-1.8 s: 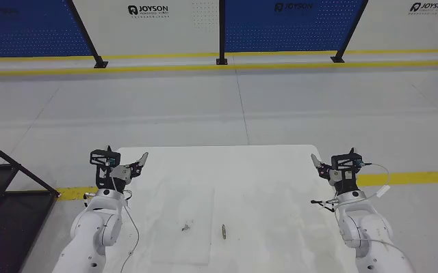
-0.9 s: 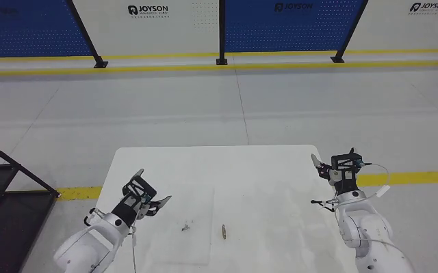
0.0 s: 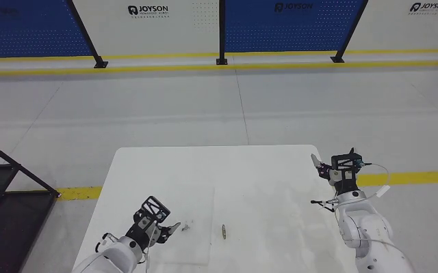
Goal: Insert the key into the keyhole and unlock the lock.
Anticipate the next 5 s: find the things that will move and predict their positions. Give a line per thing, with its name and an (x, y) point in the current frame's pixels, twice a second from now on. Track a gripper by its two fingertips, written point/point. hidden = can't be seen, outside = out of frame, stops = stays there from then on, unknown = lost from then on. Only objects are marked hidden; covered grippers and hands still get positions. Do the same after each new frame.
small silver key: (185, 228) (185, 228) hidden hidden hidden hidden hidden hidden hidden (169, 222) (169, 222)
robot's left gripper: (150, 198)/(182, 228) (163, 227)/(197, 251) (177, 226)/(193, 233) (180, 225)/(190, 230) (182, 224)/(191, 227) (183, 222)/(192, 225) (185, 220)/(192, 223) (187, 222)/(187, 222) (190, 217)/(191, 217) (174, 214)/(175, 215) (169, 216)/(169, 216)
robot's right gripper: (310, 156)/(354, 151) (310, 156)/(354, 151) (310, 156)/(354, 151) (310, 156)/(354, 151) (310, 156)/(354, 151) (310, 156)/(354, 151) (310, 156)/(354, 151) (310, 156)/(354, 151) (310, 156)/(354, 151) (297, 167)/(339, 157) (257, 221)/(294, 196)

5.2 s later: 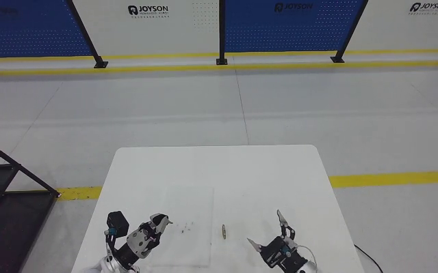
small silver key: (168, 222) (168, 222) (168, 222) (168, 222) (168, 222) (168, 222) (168, 222) (168, 222) (169, 221) (174, 214) (179, 214)
brass padlock: (224, 231) (224, 231) (224, 231) (224, 231) (224, 231) (224, 229) (228, 220) (237, 212) (237, 212) (220, 219) (221, 211)
robot's left gripper: (169, 216)/(169, 216) (169, 216)/(169, 216) (169, 216)/(169, 216) (169, 216)/(169, 216) (169, 216)/(169, 216) (169, 216)/(169, 216) (169, 216)/(169, 216) (169, 216)/(169, 216) (169, 216)/(170, 216) (168, 209)/(169, 209) (172, 208)/(172, 208)
robot's right gripper: (247, 240)/(281, 210) (221, 256)/(251, 221) (212, 253)/(241, 222) (213, 244)/(235, 223) (215, 238)/(229, 226) (220, 229)/(221, 229) (225, 216)/(226, 215) (232, 210)/(233, 209) (233, 209)/(234, 208) (216, 216)/(216, 215) (221, 204)/(221, 203)

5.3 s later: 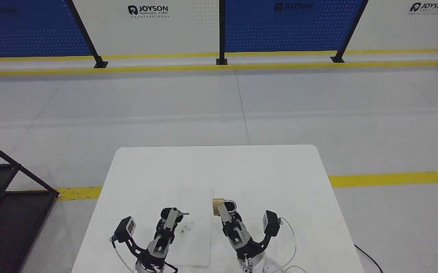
small silver key: (183, 214) (182, 210) (190, 208) (196, 205) (202, 201) (201, 201) (202, 199) stops
brass padlock: (222, 207) (224, 200) (220, 198) (219, 198) (219, 199) (219, 199) (219, 199) (219, 197) stops
robot's left gripper: (175, 208)/(175, 208) (175, 205)/(175, 205) (182, 203)/(182, 203) (188, 199)/(188, 199) (194, 197)/(194, 197) (193, 196)/(193, 196) (194, 195)/(194, 195) (195, 194)/(195, 194) (192, 194)/(192, 194) (190, 195)/(190, 195) (192, 191)/(192, 192)
robot's right gripper: (219, 203)/(219, 202) (221, 196)/(221, 196) (216, 194)/(216, 194) (215, 195)/(215, 194) (215, 195)/(215, 194) (215, 195)/(215, 194) (215, 195)/(215, 194) (215, 195)/(215, 194) (216, 191)/(216, 190) stops

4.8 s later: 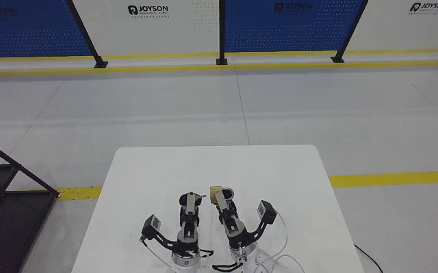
robot's left gripper: (191, 192)/(191, 193) (194, 192)/(194, 192) (196, 191)/(196, 191) (195, 191)/(195, 192) (196, 192)/(196, 192) (195, 192)/(195, 192) (195, 191)/(195, 192) (197, 191)/(197, 191) (201, 191)/(201, 191) (200, 187)/(200, 197) (194, 192)/(194, 202)

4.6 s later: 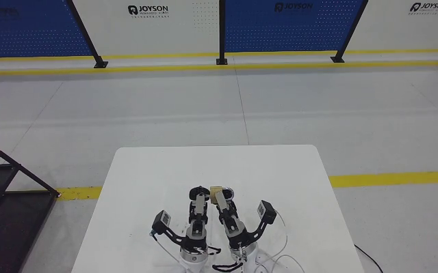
small silver key: (207, 195) (205, 196) (203, 198) (202, 202) (200, 204) (199, 206) (201, 208) (201, 209) (202, 210) (202, 210) (201, 217)
brass padlock: (220, 195) (218, 195) (216, 196) (215, 198) (212, 200) (209, 201) (209, 202) (209, 202) (209, 203) (209, 203) (208, 210)
robot's left gripper: (200, 187)/(200, 198) (190, 193)/(190, 202) (189, 201)/(189, 208) (192, 200)/(192, 207) (193, 202)/(192, 205) (193, 205)/(193, 205) (196, 206)/(196, 207) (196, 208)/(196, 208) (197, 209)/(197, 209) (194, 205)/(199, 214) (180, 203)/(183, 232)
robot's right gripper: (217, 191)/(217, 190) (217, 191)/(217, 190) (214, 191)/(215, 191) (210, 195)/(211, 195) (208, 197)/(208, 196) (206, 198)/(206, 198) (204, 200)/(205, 199) (205, 199)/(205, 199) (205, 199)/(205, 199) (205, 199)/(205, 199) (204, 208)/(204, 207)

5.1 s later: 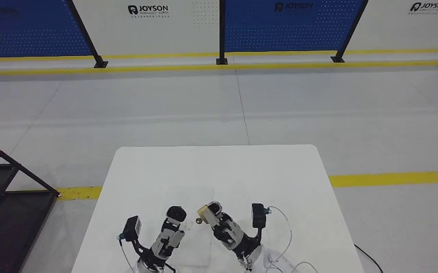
robot's left gripper: (180, 207)/(181, 235) (186, 209)/(188, 238) (196, 210)/(195, 230) (199, 212)/(198, 219) (199, 216)/(199, 216) (195, 216)/(195, 217) (196, 217)/(196, 218) (195, 216)/(195, 216) (195, 216)/(196, 217) (194, 218)/(195, 219) (196, 220)/(196, 220)

